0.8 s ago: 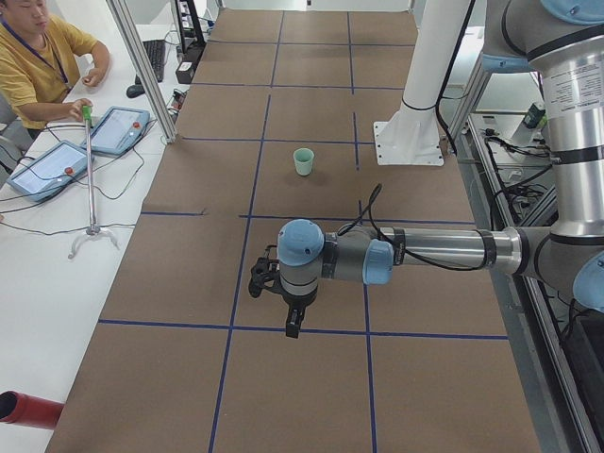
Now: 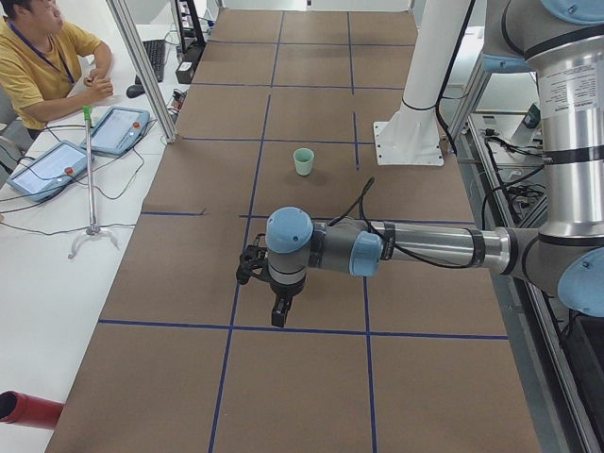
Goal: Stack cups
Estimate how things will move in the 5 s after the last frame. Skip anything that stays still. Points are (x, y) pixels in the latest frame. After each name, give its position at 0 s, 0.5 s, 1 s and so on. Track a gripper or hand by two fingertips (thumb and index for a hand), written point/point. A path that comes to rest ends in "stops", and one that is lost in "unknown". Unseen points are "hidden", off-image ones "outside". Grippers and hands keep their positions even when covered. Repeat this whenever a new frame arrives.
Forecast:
light green cup: hidden (290, 262) (290, 262) (290, 262) (287, 256) (285, 225) (284, 177) (289, 159) (297, 156) (304, 154) (304, 155)
black robot gripper: (277, 327)/(280, 319) (279, 304)/(281, 296) (284, 291)/(285, 284) (291, 284)/(292, 277) (292, 270)/(293, 264) (291, 233)/(290, 228) (291, 181)/(289, 177) (296, 159)/(293, 156) (304, 154)/(300, 151) (312, 148)/(308, 146) (306, 163)/(303, 160)
human hand on the left: (104, 80)/(112, 90) (51, 23)/(60, 26) outside outside outside outside (96, 62)/(103, 68) (98, 67)/(105, 74) (100, 75)/(107, 82) (103, 82)/(110, 91) (103, 83)/(111, 91)

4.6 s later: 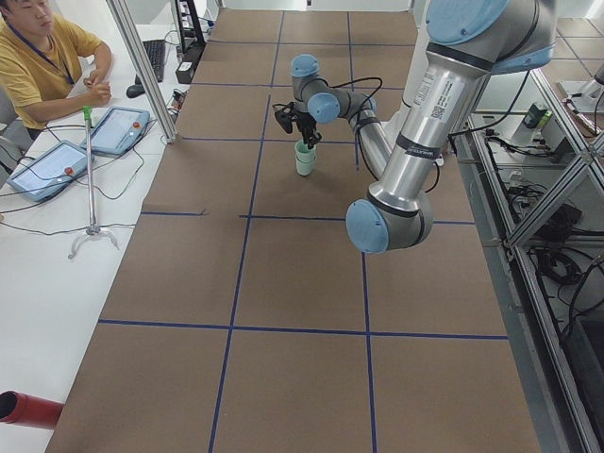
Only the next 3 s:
black robot gripper: (312, 147)/(309, 145) (305, 165)/(303, 162) (298, 183)/(297, 178) (287, 234)/(289, 228) (282, 291)/(285, 284) (289, 313)/(291, 306) (295, 335)/(297, 327)

